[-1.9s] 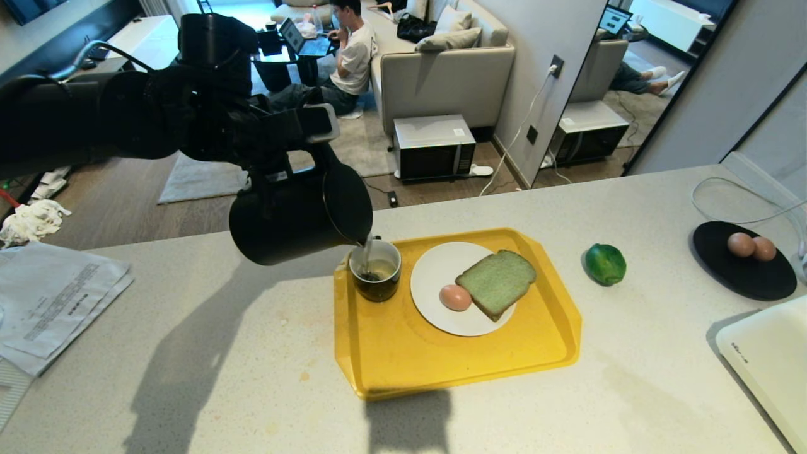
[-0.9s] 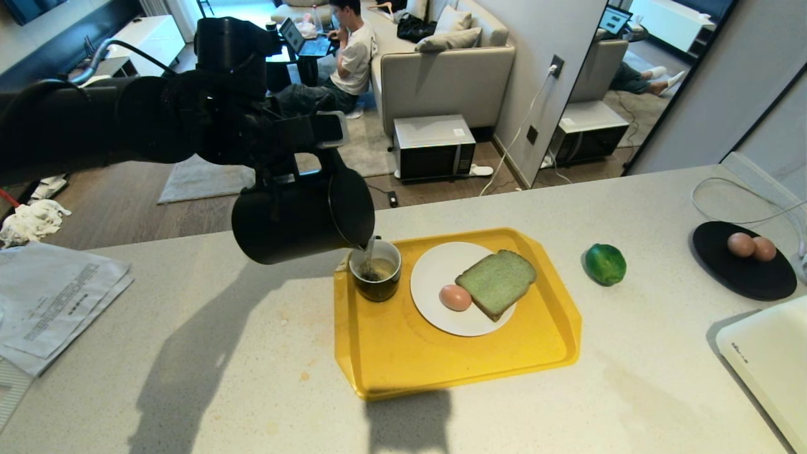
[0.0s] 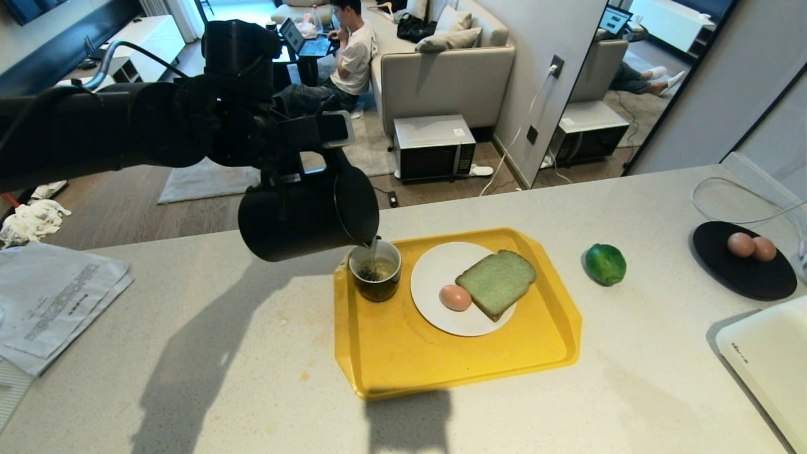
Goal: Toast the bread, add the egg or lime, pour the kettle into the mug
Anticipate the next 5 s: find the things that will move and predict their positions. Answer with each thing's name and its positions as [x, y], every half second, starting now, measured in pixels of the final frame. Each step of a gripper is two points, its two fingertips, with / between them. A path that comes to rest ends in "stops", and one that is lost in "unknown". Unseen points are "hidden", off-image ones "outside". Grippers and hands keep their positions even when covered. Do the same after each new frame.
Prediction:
black electric kettle: [309, 211] [310, 211] [311, 209] [311, 208] [295, 217] [288, 237] [291, 224] [276, 232] [287, 216] [301, 216] [314, 218]
robot's left gripper: [294, 140]/[297, 151] [294, 140]/[297, 151] [292, 139]/[296, 151] [287, 140]/[292, 151] [255, 150]/[262, 160] [241, 186]/[249, 195] [230, 175]/[240, 182] [214, 189]/[225, 195] [223, 173]/[234, 178] [244, 180]/[254, 185] [260, 179]/[270, 184]

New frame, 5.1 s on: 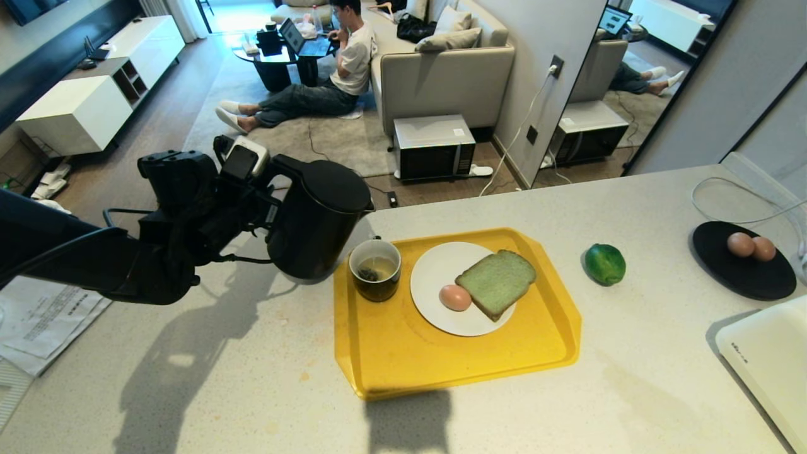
black electric kettle: [318, 218] [314, 227] [304, 233] [298, 236] [291, 240] stops
robot's left gripper: [261, 180]/[271, 185] [257, 192]/[267, 196] [241, 203]/[252, 207] [242, 214]/[252, 217] [239, 221]/[249, 225] [223, 223]/[261, 235] [211, 240]/[262, 257] [200, 231]/[244, 245] [217, 174]/[218, 175] [170, 97]/[171, 98] [76, 176]/[79, 177]

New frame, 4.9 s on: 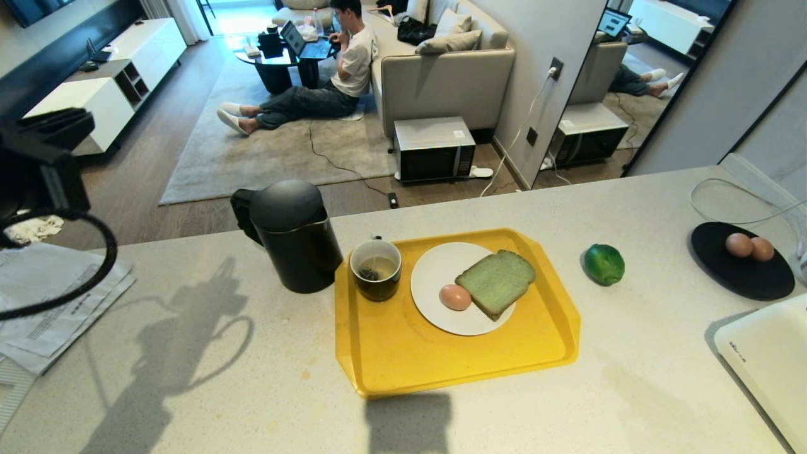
black electric kettle: [290, 235] [290, 235] [290, 235] [290, 235] [290, 235] [290, 235] [290, 235] [285, 236] [260, 242] [232, 251] [236, 250]
robot's left gripper: [94, 126]/[96, 127] [60, 329]/[62, 329] outside outside outside outside stops

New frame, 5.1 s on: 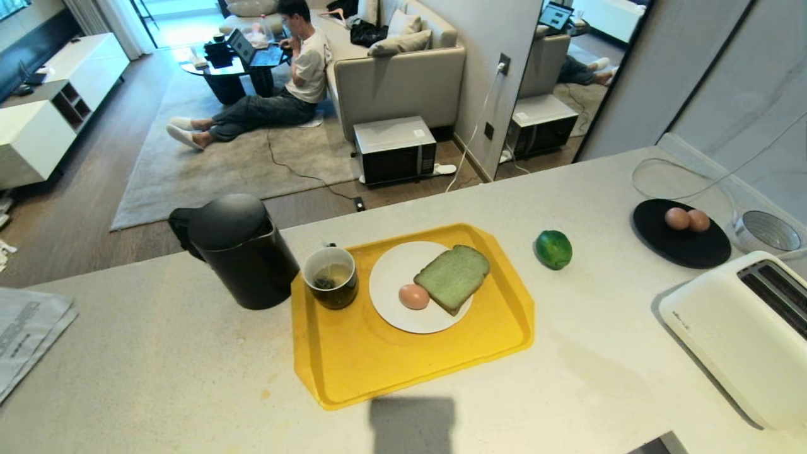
black electric kettle: [237, 250] [308, 232] [345, 226] [355, 224] stops

